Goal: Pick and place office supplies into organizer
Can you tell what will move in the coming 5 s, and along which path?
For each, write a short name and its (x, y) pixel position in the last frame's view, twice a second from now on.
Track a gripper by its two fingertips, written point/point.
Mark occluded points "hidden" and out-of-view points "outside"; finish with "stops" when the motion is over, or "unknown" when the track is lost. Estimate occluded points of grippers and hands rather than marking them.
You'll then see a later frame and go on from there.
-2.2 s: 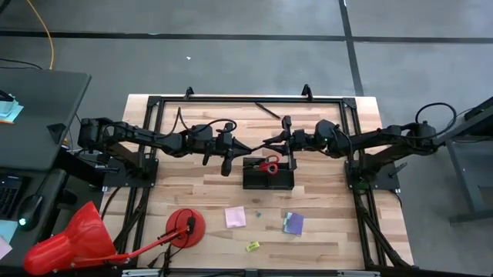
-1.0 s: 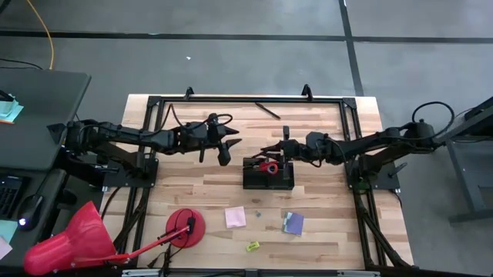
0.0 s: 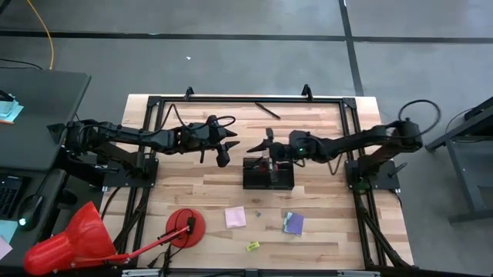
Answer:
dark pen with red trim: (268, 111) (268, 111) (268, 111) (268, 111) (268, 111) (268, 111) (267, 112) (265, 115) (264, 114) (263, 110) (258, 110)
robot's right gripper: (247, 162)/(246, 152) (262, 133)/(264, 126) (272, 105)/(274, 99) (271, 105)/(273, 100) (277, 110)/(279, 105) (275, 118)/(276, 113) (274, 120)/(275, 115) (273, 122)/(274, 117) (275, 120)/(275, 119) (273, 112)/(273, 112) (266, 112)/(266, 112)

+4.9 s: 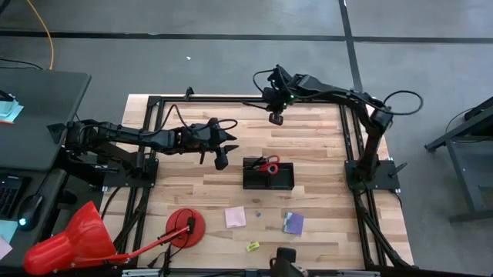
dark pen with red trim: (257, 106) (261, 124) (264, 142) (266, 153) (266, 153) (265, 154) (265, 154) (264, 154) (263, 154) (262, 150) (254, 153)
robot's left gripper: (237, 138)/(239, 145) (237, 134)/(239, 140) (248, 139)/(248, 146) (253, 146)/(253, 153) (254, 147)/(253, 156) (261, 148)/(260, 156) (261, 152)/(261, 155) (261, 152)/(261, 153) (262, 151)/(262, 151) (261, 139)/(261, 140) (253, 147)/(253, 148)
robot's right gripper: (267, 110)/(267, 110) (266, 121)/(266, 121) (265, 144)/(265, 144) (264, 153)/(264, 153) (264, 155)/(264, 155) (264, 155)/(264, 155) (264, 155)/(264, 155) (264, 155)/(264, 154) (265, 160)/(265, 154) (268, 161)/(269, 151) (275, 154)/(276, 144)

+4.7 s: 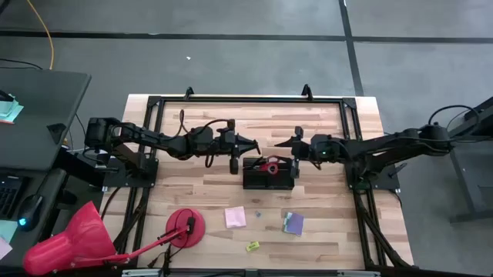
dark pen with red trim: (258, 149) (251, 155) (250, 162) stops
robot's left gripper: (258, 144)/(258, 145) (251, 150)/(251, 151) (251, 154)/(251, 156) (250, 152)/(251, 157) (251, 151)/(252, 158) (252, 159)/(251, 166) (250, 176)/(248, 183) (249, 185)/(246, 192) (248, 187)/(246, 194) stops
robot's right gripper: (273, 156)/(274, 147) (275, 154)/(276, 145) (275, 153)/(276, 145) (275, 153)/(276, 145) (275, 155)/(276, 147) (275, 157)/(275, 149) (276, 174)/(275, 165) (270, 202)/(267, 193) (267, 227)/(264, 218) (255, 240)/(251, 229) (258, 255)/(254, 244)

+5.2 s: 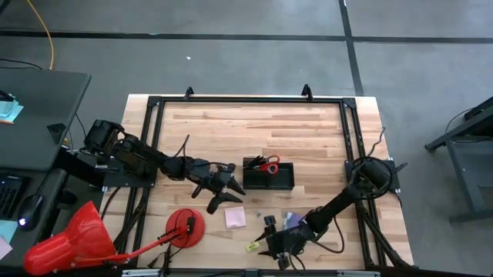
yellow eraser: (253, 246) (253, 246) (253, 246) (253, 246) (251, 245) (249, 236) (250, 215) (253, 213) stops
robot's left gripper: (245, 195)/(243, 202) (241, 186)/(239, 193) (239, 190)/(237, 197) (240, 189)/(237, 196) (239, 190)/(237, 197) (239, 190)/(236, 197) (238, 186)/(237, 193) (236, 191)/(235, 198) stops
robot's right gripper: (258, 253)/(255, 242) (257, 252)/(254, 241) (256, 249)/(254, 239) (254, 249)/(252, 240) (251, 246)/(251, 245) (247, 239)/(247, 238) (246, 211)/(246, 210) (251, 220)/(251, 216) (252, 214)/(254, 203) (260, 227)/(259, 218) (255, 221)/(253, 213)

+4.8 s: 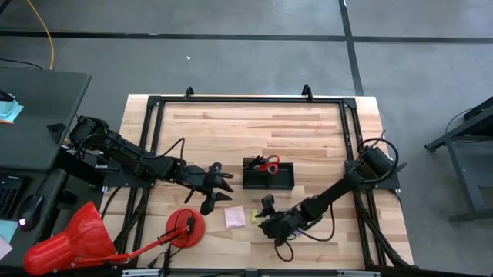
robot's left gripper: (233, 192)/(232, 199) (232, 197)/(230, 204) (239, 209)/(235, 216) (240, 208)/(236, 211) (246, 218)/(243, 222) (244, 217)/(244, 218) (231, 213)/(230, 215) (197, 211)/(195, 213) stops
robot's right gripper: (257, 224)/(254, 216) (258, 227)/(257, 218) (275, 242)/(275, 233) (271, 242)/(272, 233) (270, 248)/(270, 238) (264, 234)/(267, 226) (251, 223)/(255, 217) (252, 219)/(258, 215) (252, 223)/(261, 220) (253, 221)/(262, 219) (245, 213)/(254, 210)

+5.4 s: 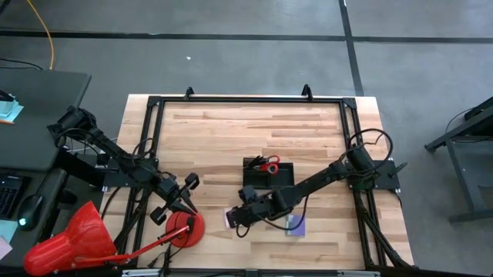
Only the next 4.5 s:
robot's right gripper: (230, 214)/(238, 210) (240, 209)/(248, 205) (238, 217)/(245, 213) (250, 215)/(257, 211) (251, 217)/(258, 213) (248, 217)/(258, 212) (249, 220)/(259, 215) (253, 219)/(258, 216) (255, 218)/(255, 218) (250, 223)/(250, 223)

